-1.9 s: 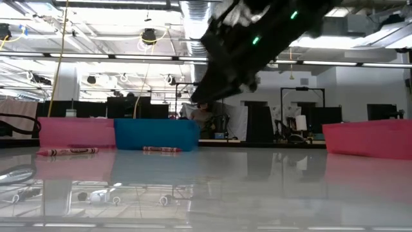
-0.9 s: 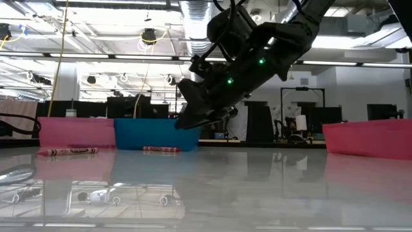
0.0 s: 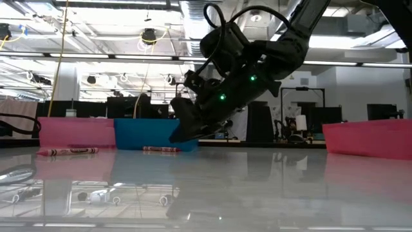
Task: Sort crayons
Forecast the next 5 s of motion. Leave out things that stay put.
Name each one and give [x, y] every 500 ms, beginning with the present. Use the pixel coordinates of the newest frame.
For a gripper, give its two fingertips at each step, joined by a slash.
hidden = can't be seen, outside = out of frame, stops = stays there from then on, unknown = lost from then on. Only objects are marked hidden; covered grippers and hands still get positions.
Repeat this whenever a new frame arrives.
red crayon: [162, 150] [162, 150] [162, 150] [162, 150] [165, 149] [176, 124] [206, 100] [304, 92] [365, 103] [384, 109] hidden
robot's right gripper: [172, 140]/[179, 139] [173, 140]/[179, 140] [173, 141]/[179, 141] [171, 157]/[177, 156] [174, 163]/[175, 163] [161, 136]/[162, 137] [217, 96]/[218, 96] [317, 85]/[318, 85] [374, 87]/[375, 87] [401, 105]/[402, 105] outside

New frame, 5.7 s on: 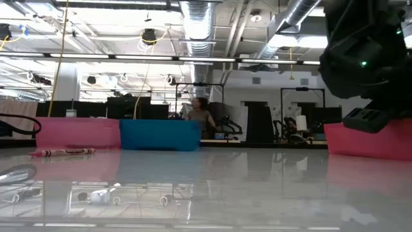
pinkish-red crayon: [63, 152] [63, 152] [63, 152] [63, 152] [63, 152] [64, 152] [71, 142] [79, 86] hidden hidden hidden
robot's left gripper: outside outside outside [22, 97]/[16, 93] [54, 114]/[54, 114] [46, 146]/[47, 147] [41, 159]/[41, 159] [63, 122]/[63, 122] outside outside outside
robot's right gripper: [408, 132]/[409, 131] [404, 131]/outside [359, 96]/[368, 91] [303, 76]/[312, 78] [296, 84]/[306, 86] [294, 99]/[303, 99] [290, 97]/[299, 98] [249, 30]/[258, 39] outside outside outside

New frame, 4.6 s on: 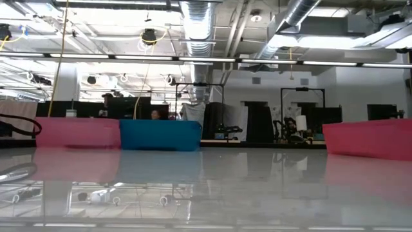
pinkish-red crayon: hidden hidden hidden [112, 2] [111, 2] [113, 2] [112, 2] [122, 14] [166, 37] [279, 65] hidden
robot's left gripper: outside outside outside outside outside outside outside outside outside [61, 4]/outside [46, 31]/outside
robot's right gripper: outside outside outside outside outside/[143, 9] outside outside outside [138, 26]/[138, 27] [288, 44]/[289, 44] outside

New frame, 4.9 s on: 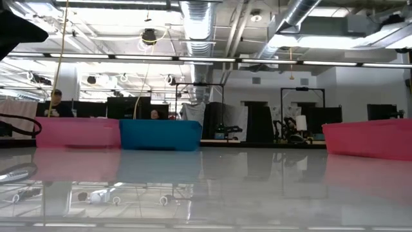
robot's left gripper: [46, 31]/outside [46, 31]/outside [41, 32]/outside [40, 31]/outside outside outside outside outside outside outside outside

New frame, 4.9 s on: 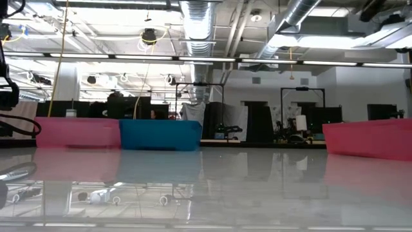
robot's left gripper: outside outside outside outside [39, 36]/outside [76, 47]/[40, 27] [75, 46]/[37, 25] [73, 49]/[39, 22] stops
robot's right gripper: outside outside [346, 9]/[336, 22] [349, 45]/[338, 54] [338, 52]/[330, 60] [326, 62]/[320, 68] [325, 64]/[319, 70] stops

